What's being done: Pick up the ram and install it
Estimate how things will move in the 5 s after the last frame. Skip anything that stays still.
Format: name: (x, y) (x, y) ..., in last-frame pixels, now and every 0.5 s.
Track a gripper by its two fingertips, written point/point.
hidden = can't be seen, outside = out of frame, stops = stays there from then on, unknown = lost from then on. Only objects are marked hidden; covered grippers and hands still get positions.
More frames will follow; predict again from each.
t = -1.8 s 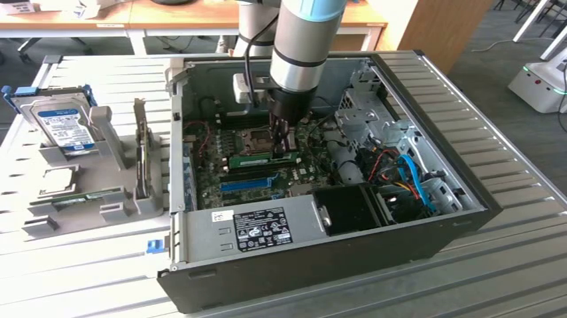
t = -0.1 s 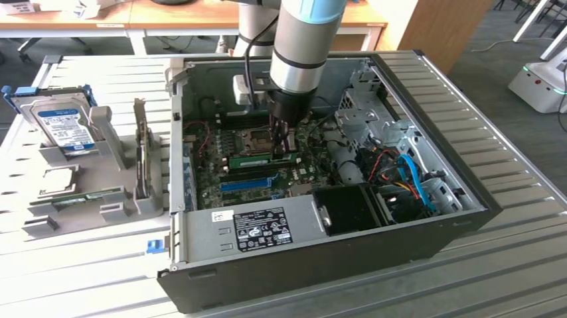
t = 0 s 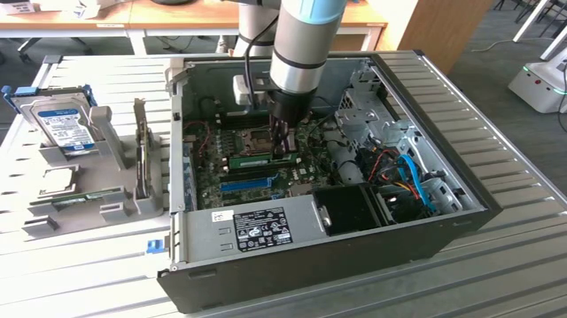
black robot gripper: (278, 158)/(277, 155) (278, 159)/(277, 156) (278, 160)/(277, 156) (278, 160)/(277, 156) (278, 161)/(277, 156) (279, 162)/(277, 155) (279, 162)/(277, 154) (279, 163)/(277, 153) (280, 159)/(278, 149) (280, 154)/(278, 144) (281, 149)/(279, 140)

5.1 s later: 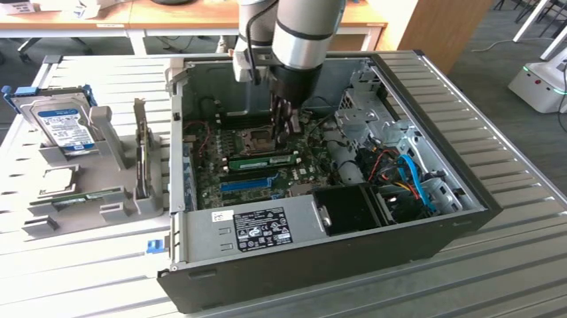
black robot gripper: (281, 148)/(279, 139) (282, 141)/(281, 131) (284, 133)/(282, 123) (284, 128)/(282, 118) (285, 122)/(283, 113) (286, 117)/(284, 108) (286, 113)/(284, 104) stops

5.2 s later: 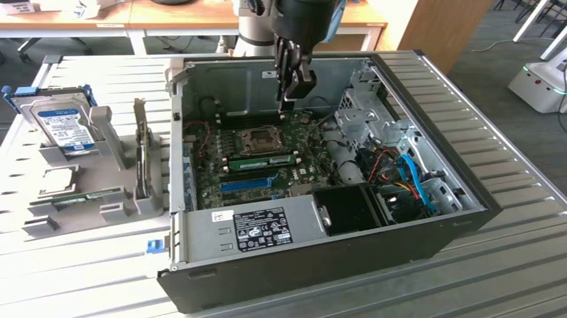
black robot gripper: (287, 110)/(285, 102) (287, 110)/(285, 102) (286, 108)/(286, 104) (286, 107)/(286, 104) (287, 107)/(286, 104) (287, 107)/(286, 104) (291, 107)/(290, 104) (295, 106)/(294, 104) (299, 106)/(298, 103) stops

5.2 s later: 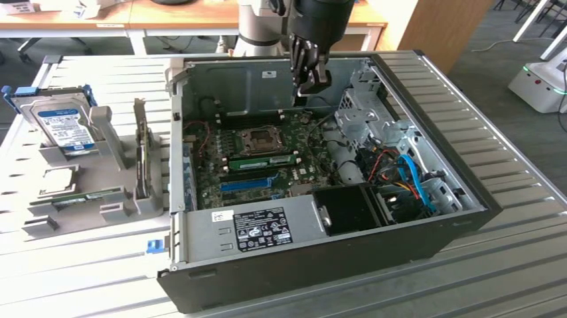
black robot gripper: (300, 106)/(299, 103) (300, 107)/(299, 104) (300, 108)/(299, 105) (300, 109)/(299, 107) (299, 111)/(298, 109) (299, 113)/(298, 111) (298, 115)/(298, 112) (298, 117)/(297, 114) (298, 119)/(297, 116) (298, 121)/(297, 118) (297, 123)/(296, 121)

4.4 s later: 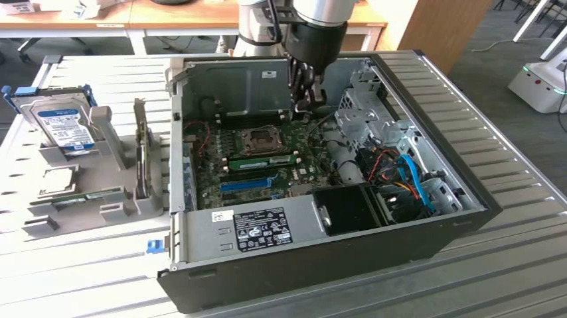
black robot gripper: (298, 120)/(297, 117) (297, 123)/(296, 120) (296, 125)/(296, 123) (296, 128)/(295, 125) (295, 131)/(294, 129) (295, 134)/(294, 132) (294, 138)/(293, 135) (293, 141)/(292, 138) (293, 143)/(292, 140) stops

